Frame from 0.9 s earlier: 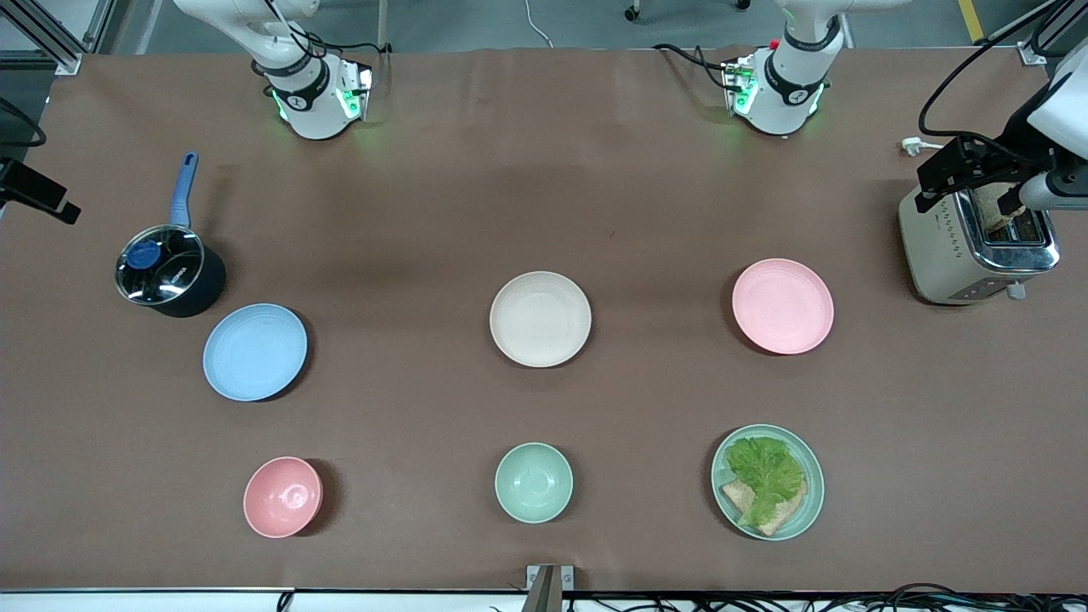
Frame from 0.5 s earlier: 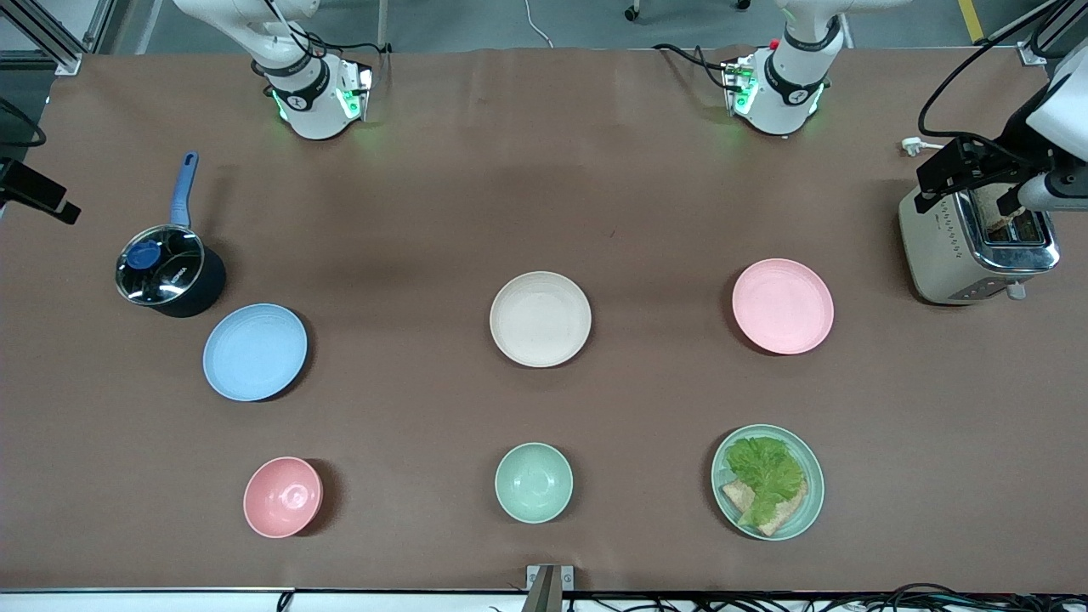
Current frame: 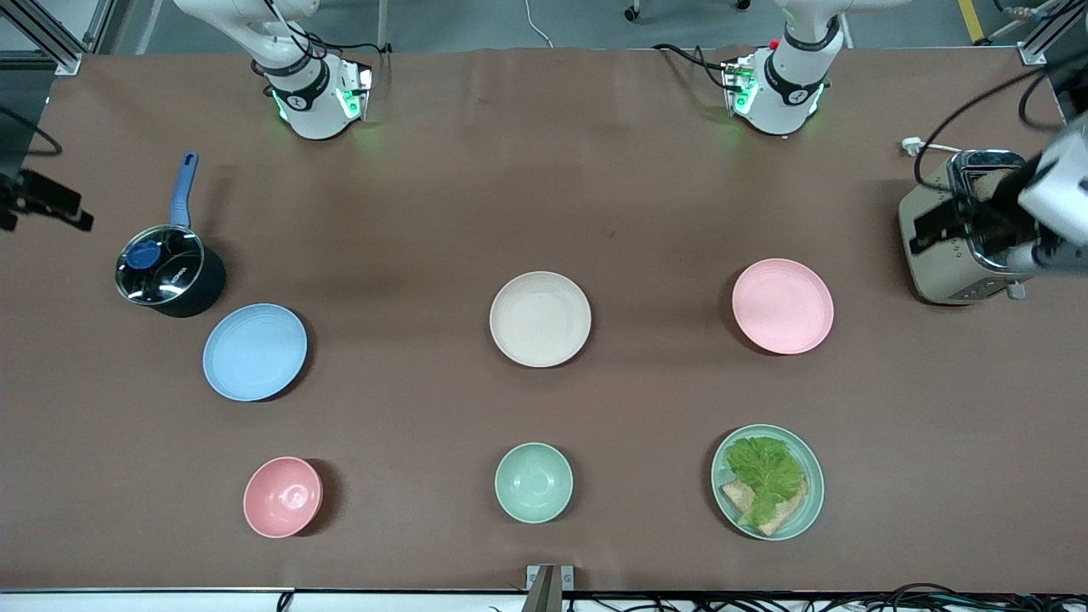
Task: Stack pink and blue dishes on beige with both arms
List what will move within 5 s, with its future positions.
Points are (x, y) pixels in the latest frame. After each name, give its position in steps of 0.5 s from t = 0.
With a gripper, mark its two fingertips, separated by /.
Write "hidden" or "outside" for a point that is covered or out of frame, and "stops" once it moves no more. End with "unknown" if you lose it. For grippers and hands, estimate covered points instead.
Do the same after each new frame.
blue plate: (255, 352) (255, 352) (255, 352) (255, 352) (263, 353) (234, 352) (289, 338) (380, 320) (454, 305) (519, 296) (541, 308)
pink plate: (782, 306) (782, 306) (782, 306) (782, 306) (781, 309) (697, 299) (619, 305) (554, 318) (545, 319) stops
robot's left gripper: (914, 250)/(981, 252) (858, 299)/(908, 307) (813, 307)/(851, 314) (808, 307)/(829, 311) (826, 312)/(828, 313) (751, 303)/(754, 304) (623, 303)/(625, 304) (594, 312)/(597, 312) (583, 307)/(612, 307) (687, 319)/(739, 319) (808, 305)/(870, 308)
robot's right gripper: (19, 226)/(89, 226) (96, 341)/(151, 328) (168, 383)/(208, 364) (202, 378)/(235, 363) (221, 373)/(228, 370) (184, 367)/(186, 366) (190, 347)/(193, 347) (313, 314)/(316, 315) (414, 299)/(417, 299) (473, 297)/(475, 297) (488, 303)/(494, 303)

